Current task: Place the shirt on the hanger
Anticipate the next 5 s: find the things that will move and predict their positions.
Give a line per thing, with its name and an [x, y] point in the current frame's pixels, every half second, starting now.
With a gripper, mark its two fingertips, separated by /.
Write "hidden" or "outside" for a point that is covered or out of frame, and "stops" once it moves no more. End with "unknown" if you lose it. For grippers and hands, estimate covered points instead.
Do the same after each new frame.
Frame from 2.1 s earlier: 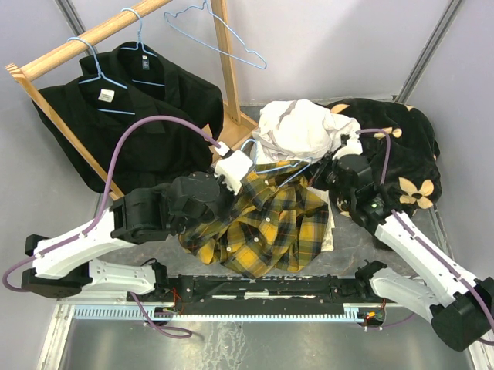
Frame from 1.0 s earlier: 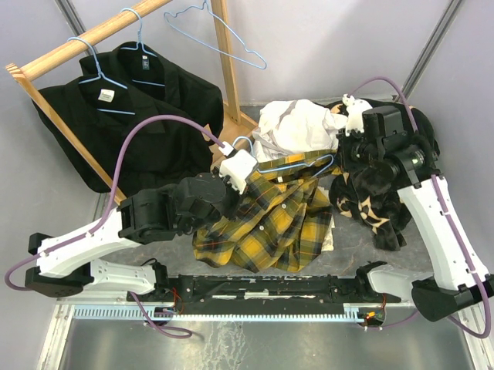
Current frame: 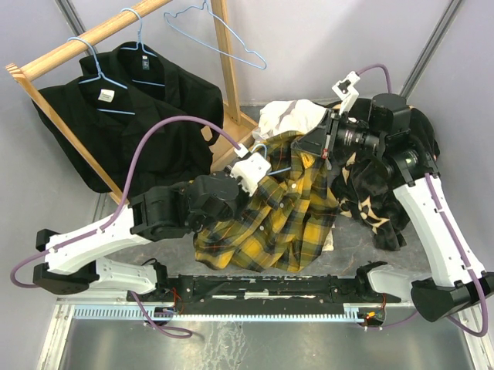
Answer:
yellow plaid shirt: [269, 204] [273, 149] [271, 141] [265, 204] [264, 208] stops
light blue wire hanger: [272, 178] [263, 110] [251, 104] [254, 187] [258, 189] [259, 195] [259, 200] [261, 203] [260, 203] [264, 199] [281, 184]
robot's left gripper: [253, 191]/[253, 191] [246, 111]/[246, 111] [232, 114]/[232, 114] [238, 194]/[238, 194] [249, 195]/[249, 195] [245, 199]/[245, 199] [244, 205]/[244, 205] [247, 208]/[247, 208] [248, 209]/[248, 209] [246, 205]/[246, 205] [229, 197]/[233, 203]
robot's right gripper: [293, 145]/[293, 145] [326, 48]/[326, 48] [330, 54]/[330, 54] [304, 159]/[304, 159] [287, 191]/[290, 189] [302, 193]/[327, 176] [301, 209]/[319, 183] [282, 207]/[298, 183] [267, 207]/[277, 185] [266, 203]/[267, 200] [286, 183]/[286, 183]

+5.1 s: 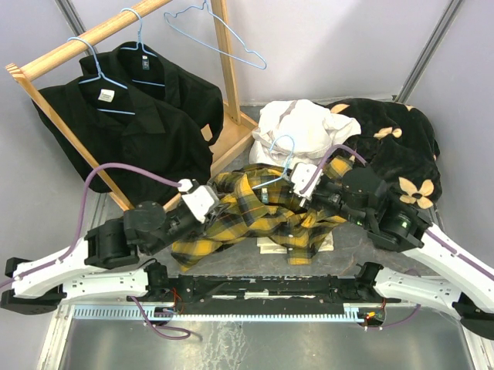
light blue wire hanger: [283, 182] [290, 181] [292, 186] [293, 192] [291, 201] [290, 207] [289, 210] [288, 214] [290, 217] [291, 220] [293, 214]
robot's left gripper: [226, 197]/[230, 203] [205, 189]/[220, 208] [231, 196]/[242, 215] [239, 206]/[241, 210] [238, 198]/[247, 219] [247, 208]/[254, 228] [252, 226]/[252, 226] [243, 229]/[243, 229] [240, 233]/[240, 233] [241, 234]/[241, 234] [233, 204]/[243, 228]
robot's right gripper: [290, 181]/[290, 181] [299, 175]/[299, 175] [295, 183]/[295, 183] [298, 190]/[298, 190] [297, 199]/[297, 198] [298, 205]/[298, 205] [298, 207]/[298, 206] [304, 222]/[308, 196] [283, 223]/[287, 201] [276, 213]/[277, 208] [280, 201]/[280, 201]

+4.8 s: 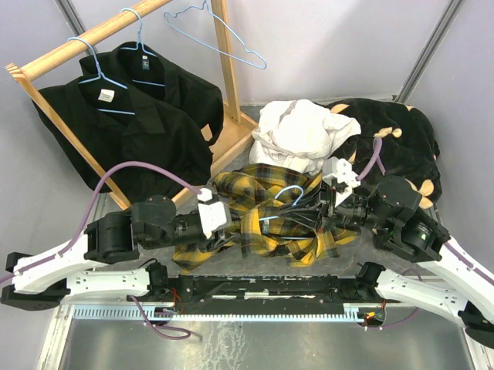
yellow plaid shirt: [266, 217] [271, 211] [276, 206] [283, 202] [289, 198] [290, 191] [294, 161] [299, 134] stops
light blue wire hanger: [291, 220] [299, 198] [306, 181] [310, 171] [315, 162] [319, 154] [324, 125] [329, 94] [337, 89] [342, 91] [341, 92]
robot's left gripper: [240, 219]/[243, 234] [210, 184]/[230, 204] [212, 177]/[237, 189] [227, 158]/[256, 171] [251, 143]/[282, 158] [273, 143]/[296, 154] [281, 120]/[281, 120] [266, 89]/[266, 89] [254, 116]/[285, 137] [281, 174]/[303, 196] [287, 185]/[306, 203]
robot's right gripper: [277, 209]/[277, 209] [295, 179]/[295, 179] [295, 166]/[295, 166] [310, 145]/[310, 145] [311, 142]/[311, 142] [310, 139]/[310, 139] [322, 100]/[322, 100] [331, 67]/[331, 67] [345, 53]/[345, 53] [346, 59]/[346, 59] [345, 60]/[345, 60]

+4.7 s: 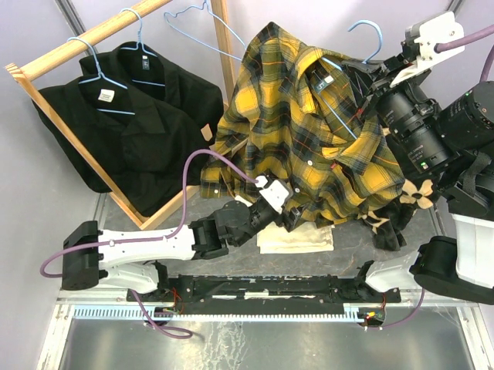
yellow plaid shirt: [303, 132] [301, 133] [316, 125] [323, 138] [322, 159] [321, 180] [325, 195] [323, 218] [320, 224] stops
light blue wire hanger: [342, 92] [340, 93] [369, 84] [374, 96] [360, 117] [345, 138] [348, 158] [347, 206] [328, 221] [323, 225] [321, 226]
robot's left gripper: [290, 180]/[310, 201] [291, 188]/[304, 200] [292, 178]/[292, 178] [275, 150]/[275, 150] [259, 208]/[259, 208] [259, 213]/[259, 213] [247, 200]/[267, 217] [215, 181]/[236, 203] [237, 170]/[249, 206] [265, 195]/[266, 228] [279, 212]/[277, 229]
robot's right gripper: [346, 59]/[346, 59] [344, 61]/[344, 61] [375, 50]/[375, 50] [484, 30]/[484, 30] [351, 85]/[351, 85] [340, 112]/[340, 112] [347, 134]/[347, 134] [336, 194]/[336, 194] [315, 212]/[315, 212] [313, 217]/[313, 217] [308, 217]/[308, 217]

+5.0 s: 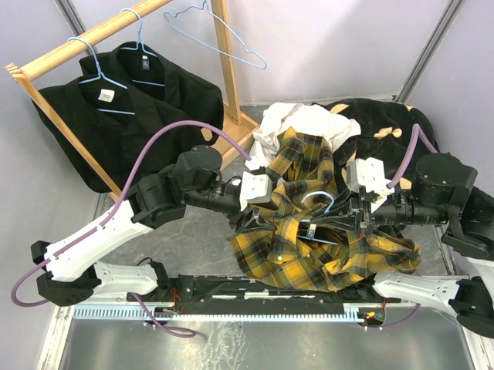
yellow plaid shirt: [318, 224] [315, 220] [300, 217] [299, 217] [299, 217] [297, 217] [295, 217] [295, 216] [295, 213] [295, 209] [298, 192]
light blue wire hanger: [321, 226] [315, 217] [283, 214] [283, 219] [281, 217] [280, 214] [275, 220] [280, 207] [292, 185] [296, 165] [297, 137]
robot's left gripper: [278, 210]/[276, 229] [275, 220]/[275, 220] [246, 222]/[246, 222] [244, 225]/[244, 225] [244, 223]/[244, 223] [238, 221]/[238, 221] [235, 225]/[235, 225] [235, 224]/[235, 224] [235, 204]/[238, 225] [214, 182]/[231, 214] [203, 184]/[228, 201]
robot's right gripper: [308, 217]/[308, 217] [308, 217]/[308, 205] [327, 236]/[331, 204] [310, 241]/[312, 217] [308, 228]/[308, 228] [319, 234]/[322, 213] [318, 246]/[320, 222] [309, 237]/[309, 237] [313, 232]/[313, 232] [322, 201]/[322, 201] [322, 181]/[322, 181]

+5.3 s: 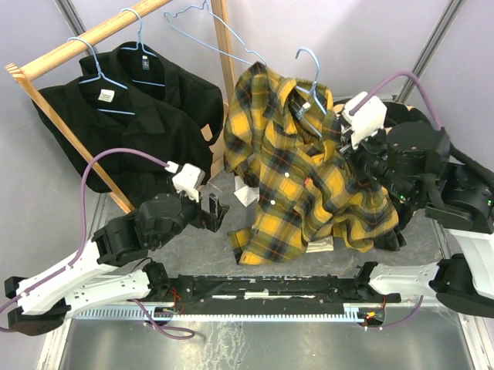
yellow plaid shirt: [304, 168] [296, 166] [292, 158] [288, 115] [291, 104] [295, 95] [317, 94] [313, 107] [310, 105] [307, 101] [304, 98]
light blue wire hanger: [306, 106] [272, 97] [269, 79] [275, 34] [284, 18] [293, 2] [333, 2] [354, 4] [335, 3] [315, 2] hidden
robot's left gripper: [202, 194]/[228, 206] [204, 200]/[229, 212] [205, 206]/[229, 218] [206, 207]/[230, 219] [203, 206]/[228, 218] [205, 207]/[229, 219] [210, 209]/[234, 221] [215, 209]/[239, 221] stops
robot's right gripper: [337, 145]/[337, 145] [313, 128]/[313, 128] [305, 111]/[305, 111] [309, 69]/[309, 69] [321, 11]/[321, 11] [339, 18]/[339, 18] [375, 22]/[375, 22] [402, 30]/[402, 30] [365, 30]/[365, 30] [354, 24]/[354, 24] [342, 16]/[342, 16]

